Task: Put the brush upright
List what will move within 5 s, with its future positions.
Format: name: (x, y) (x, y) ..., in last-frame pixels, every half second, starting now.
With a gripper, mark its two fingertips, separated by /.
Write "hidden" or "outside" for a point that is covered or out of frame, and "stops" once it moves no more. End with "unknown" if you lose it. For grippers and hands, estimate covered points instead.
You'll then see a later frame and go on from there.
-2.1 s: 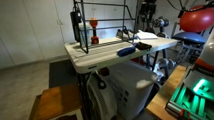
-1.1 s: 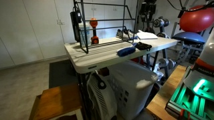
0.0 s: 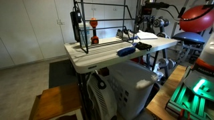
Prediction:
blue and white hand brush: (127, 50) (127, 50) (127, 50) (127, 50) (128, 50) (130, 51) (125, 47) (122, 43) (121, 40) (122, 39) (120, 38)
gripper: (148, 31)/(138, 31) (145, 37)/(135, 37) (140, 41)/(130, 41) (137, 45)/(128, 44) (135, 46)/(130, 46) (134, 46)/(131, 46) (130, 40)/(127, 39) (130, 34)/(128, 32) (131, 30)/(129, 28) stops

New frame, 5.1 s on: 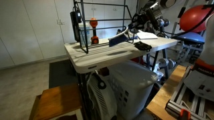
blue and white hand brush: (120, 38) (117, 41) (114, 44) (113, 46) (113, 46) (113, 46) (114, 48) (114, 47) (114, 46) stops
gripper: (130, 29)/(128, 26) (128, 32)/(126, 29) (124, 38)/(123, 36) (123, 38)/(122, 36) (122, 37)/(121, 35) (122, 38)/(121, 35) (124, 43)/(122, 38) (126, 44)/(122, 38) (127, 41)/(123, 35) (128, 36)/(125, 29) (131, 37)/(126, 31)

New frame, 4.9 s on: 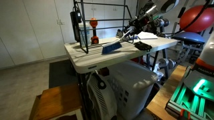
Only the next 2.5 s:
gripper: (130, 36)/(126, 30) (132, 39)/(127, 34) (134, 41)/(129, 37) (137, 35)/(133, 34) (143, 21)/(143, 21) (146, 10)/(148, 13)

